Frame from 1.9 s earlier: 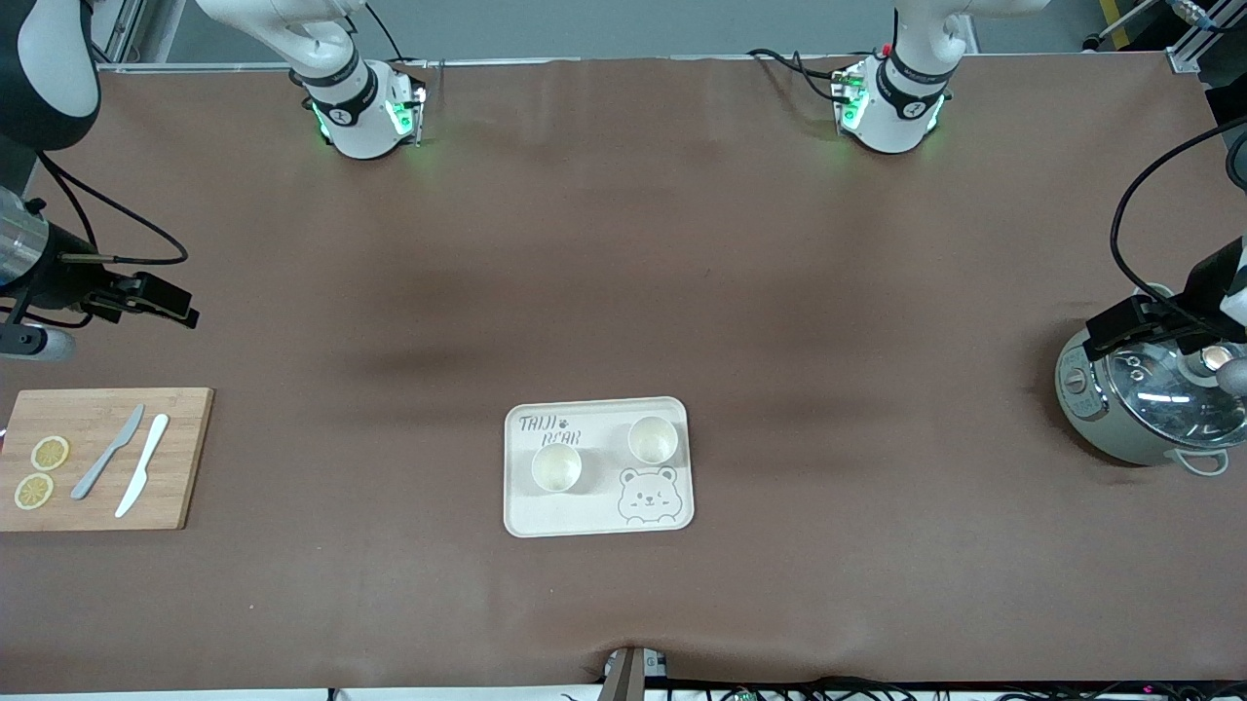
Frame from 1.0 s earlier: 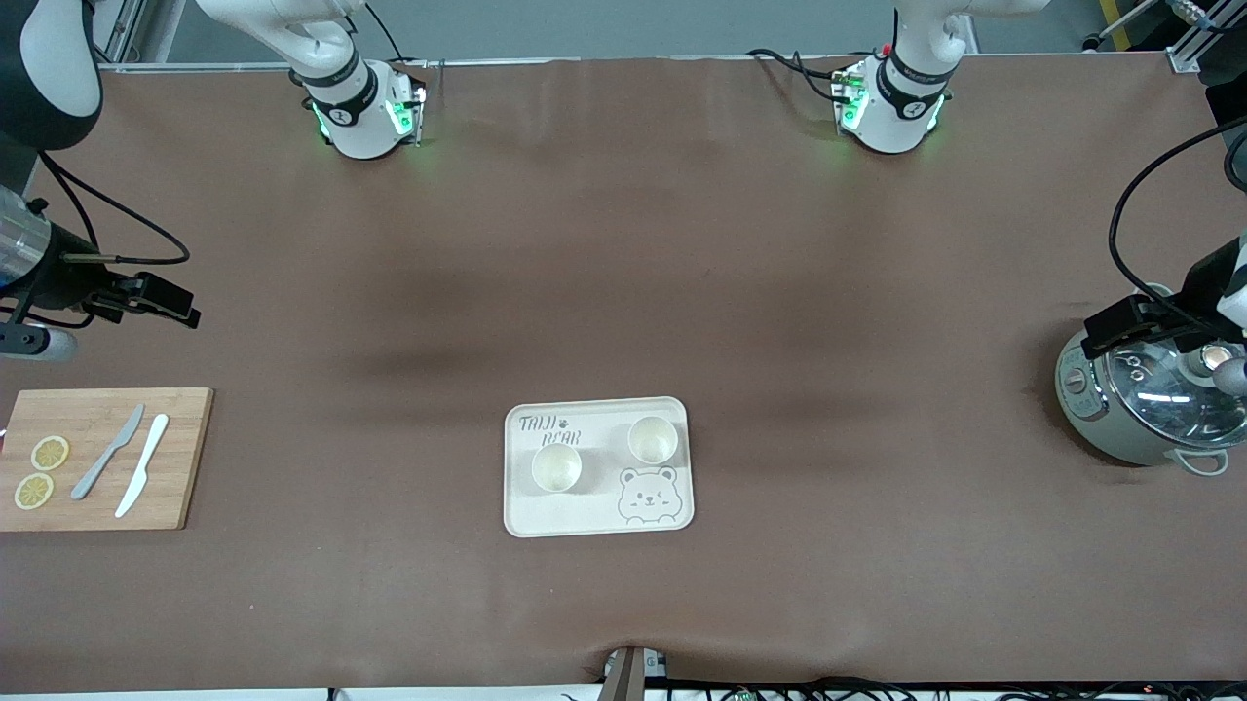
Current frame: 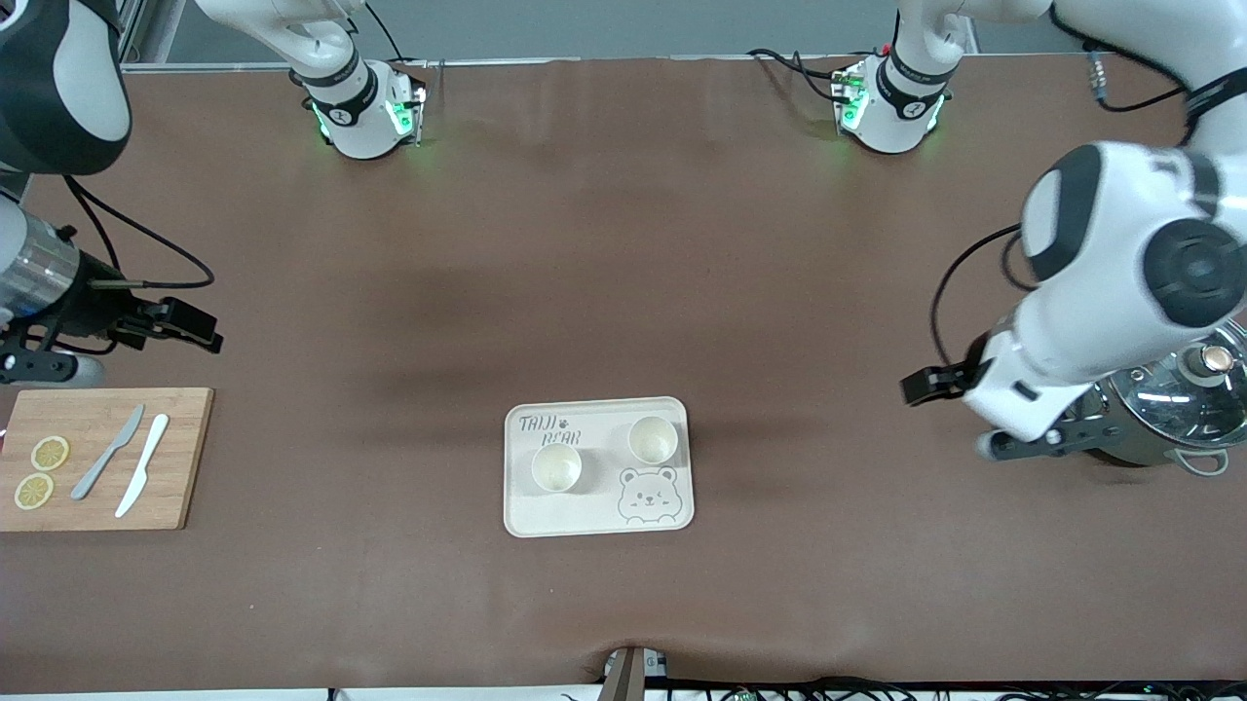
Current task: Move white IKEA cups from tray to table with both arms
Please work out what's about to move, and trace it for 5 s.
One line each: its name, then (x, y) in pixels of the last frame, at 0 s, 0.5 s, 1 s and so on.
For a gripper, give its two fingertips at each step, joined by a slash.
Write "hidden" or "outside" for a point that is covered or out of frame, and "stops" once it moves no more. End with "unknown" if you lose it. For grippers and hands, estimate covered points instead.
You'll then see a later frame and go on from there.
white cup: (653, 440) (653, 440) (653, 440) (653, 440) (653, 440) (653, 440) (651, 442) (661, 458) (708, 475) (764, 487) (832, 498)
robot's left gripper: (911, 400)/(981, 390) (785, 440)/(846, 421) (709, 453)/(764, 431) (668, 447)/(720, 428) (651, 441)/(702, 424) (654, 439)/(686, 427) (667, 438)/(668, 437) (672, 451)/(674, 451) (725, 468)/(726, 468) (779, 480)/(781, 479) (847, 493)/(849, 492)
robot's right gripper: (150, 344)/(219, 347) (217, 362)/(283, 370) (335, 384)/(398, 396) (407, 414)/(467, 426) (451, 437)/(508, 445) (481, 452)/(536, 459) (495, 464)/(549, 470) (499, 468)/(551, 474) (503, 471)/(555, 478) (520, 476)/(545, 479) (532, 479)/(535, 479)

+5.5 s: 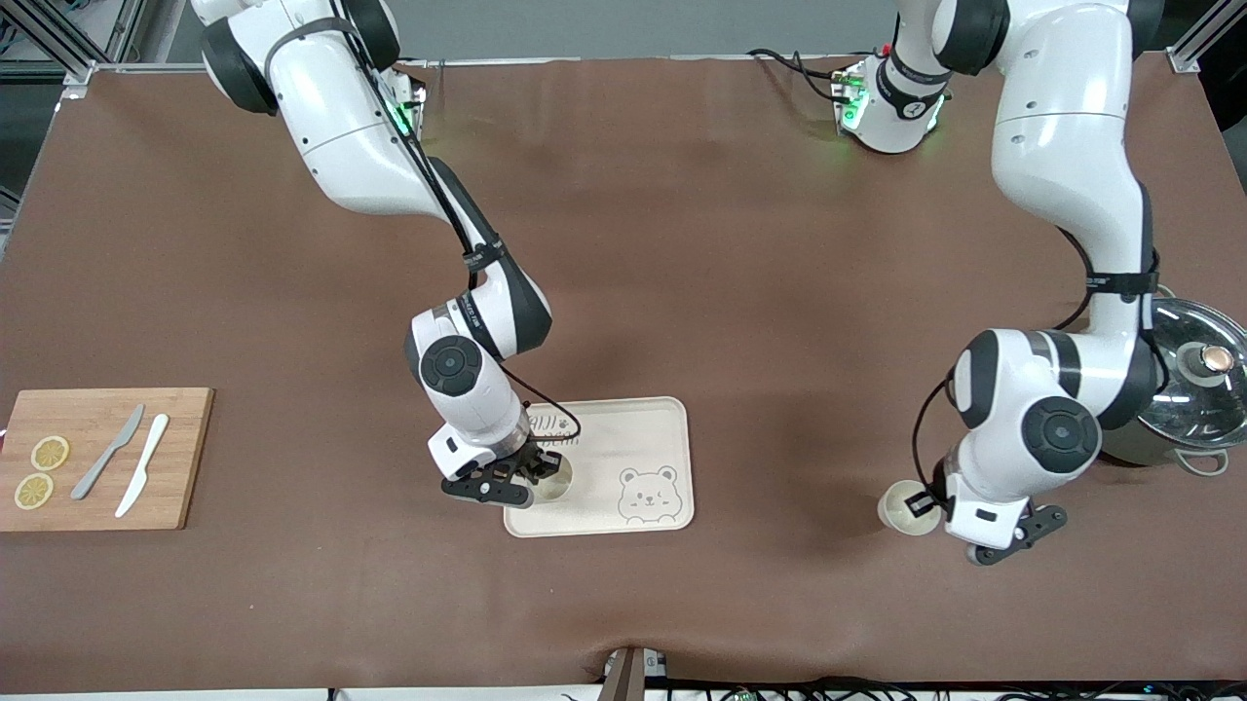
white cup: (548, 475) (540, 471) (516, 473) (425, 481) (348, 487) (320, 488) (331, 493) stops
white cup: (908, 508) (926, 506) (937, 504) stops
robot's left gripper: (928, 500)/(929, 499) (967, 500)/(968, 499) (955, 496)/(957, 495) (957, 506)/(982, 490) (966, 523)/(1014, 493) (1000, 511)/(1059, 489) (1035, 457)/(1107, 447) (1063, 408)/(1141, 397) (1090, 369)/(1170, 358) (1132, 326)/(1218, 315) (1133, 293)/(1219, 282)
robot's right gripper: (533, 479)/(535, 479) (532, 472)/(535, 473) (499, 472)/(501, 473) (406, 482)/(408, 482) (311, 494)/(314, 493) (307, 500)/(309, 499) (321, 502)/(324, 501) (322, 503)/(324, 503) (301, 508)/(338, 499) (286, 512)/(339, 499) (235, 481)/(293, 465)

